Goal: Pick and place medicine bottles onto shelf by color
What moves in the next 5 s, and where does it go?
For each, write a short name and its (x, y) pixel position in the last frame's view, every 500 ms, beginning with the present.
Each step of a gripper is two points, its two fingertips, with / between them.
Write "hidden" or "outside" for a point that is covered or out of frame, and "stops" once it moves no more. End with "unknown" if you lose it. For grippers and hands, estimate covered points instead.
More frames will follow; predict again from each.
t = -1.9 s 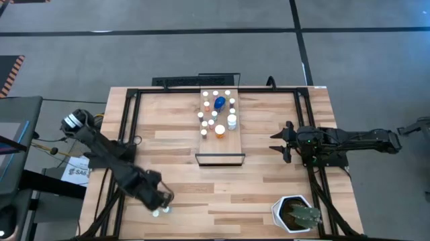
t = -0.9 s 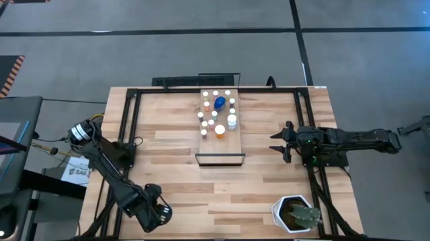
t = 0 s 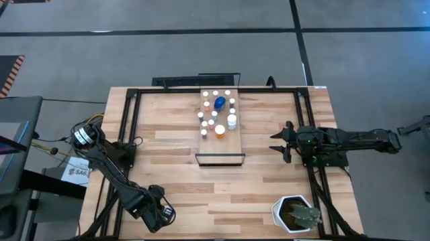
robot's left gripper: (155, 212)/(158, 214) (157, 195)/(162, 198) (171, 160)/(175, 163) (183, 140)/(188, 142) (195, 137)/(199, 140) (205, 139)/(209, 142) (209, 139)/(213, 142) (209, 140)/(212, 143) stops

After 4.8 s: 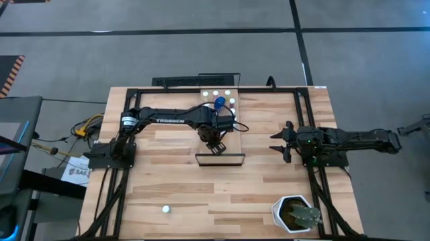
robot's left gripper: (209, 141)/(212, 145) (210, 139)/(213, 143) (210, 139)/(213, 142) (209, 138)/(212, 141) (208, 137)/(211, 141) (208, 137)/(211, 141) (209, 136)/(213, 140) (202, 128)/(205, 134) (165, 160)/(170, 164) (160, 204)/(165, 206) (162, 207)/(169, 212)

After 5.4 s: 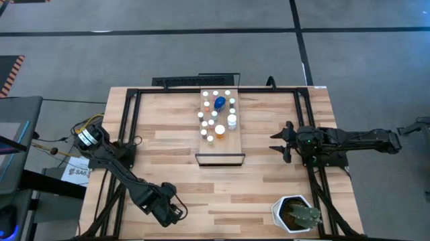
robot's left gripper: (165, 206)/(172, 211) (166, 210)/(170, 212) (168, 188)/(172, 192) (173, 148)/(177, 151) (190, 139)/(194, 142) (199, 145)/(202, 148) (200, 147)/(204, 149) (202, 149)/(206, 151) (201, 149)/(205, 152) (188, 136)/(193, 141) (161, 127)/(166, 131)

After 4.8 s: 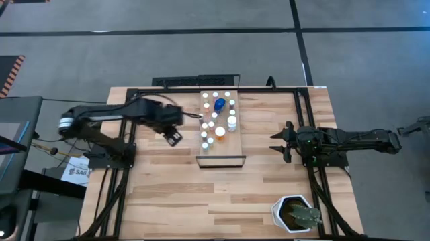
robot's left gripper: (170, 127)/(175, 132) (160, 122)/(164, 127) (164, 115)/(168, 120) (174, 121)/(176, 126) (174, 125)/(175, 131) (175, 129)/(176, 132) (173, 135)/(174, 138) (169, 130)/(169, 133) stops
robot's right gripper: (269, 147)/(270, 137) (269, 147)/(270, 137) (269, 147)/(270, 137) (269, 147)/(270, 137) (269, 147)/(270, 137) (269, 147)/(270, 137) (269, 147)/(270, 137) (269, 147)/(270, 137) (271, 141)/(273, 131) (273, 129)/(278, 121) (281, 114)/(289, 110)

